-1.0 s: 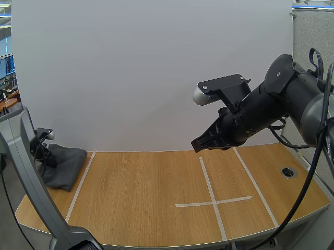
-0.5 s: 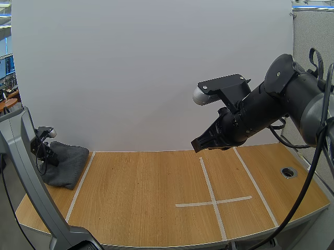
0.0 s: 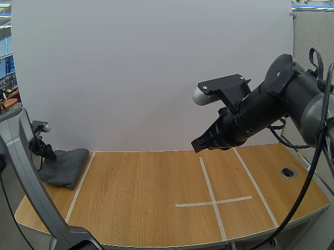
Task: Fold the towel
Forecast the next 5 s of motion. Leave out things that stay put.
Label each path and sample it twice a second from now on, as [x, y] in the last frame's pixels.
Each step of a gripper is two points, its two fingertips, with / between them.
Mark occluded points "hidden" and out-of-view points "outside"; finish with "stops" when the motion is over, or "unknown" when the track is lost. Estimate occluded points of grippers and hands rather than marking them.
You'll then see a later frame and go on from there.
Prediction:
left gripper: [54, 159]/[50, 148] [46, 119]/[41, 116] [39, 80]/[32, 84] [50, 49]/[42, 54] [50, 50]/[42, 55] [50, 49]/[42, 54] [50, 50]/[42, 55] [98, 24]/[77, 28] outside [113, 82]/[85, 63] [107, 140]/[73, 116]
right gripper: [194, 146]/[210, 145] [190, 134]/[205, 135] [186, 122]/[201, 125] [180, 95]/[212, 74] [205, 82]/[247, 64] [214, 169]/[291, 166] [210, 191]/[283, 184] stops

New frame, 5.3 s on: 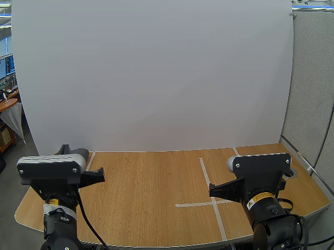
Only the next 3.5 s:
left gripper: [103, 174]/[66, 147] [117, 195]/[51, 185] [120, 204]/[49, 200] [123, 203]/[52, 202] stops
right gripper: [210, 191]/[283, 184] [210, 191]/[283, 184] [210, 191]/[283, 184] [210, 191]/[283, 184] [210, 191]/[283, 184] [205, 193]/[278, 186] [200, 205]/[271, 194] [200, 208]/[271, 197]

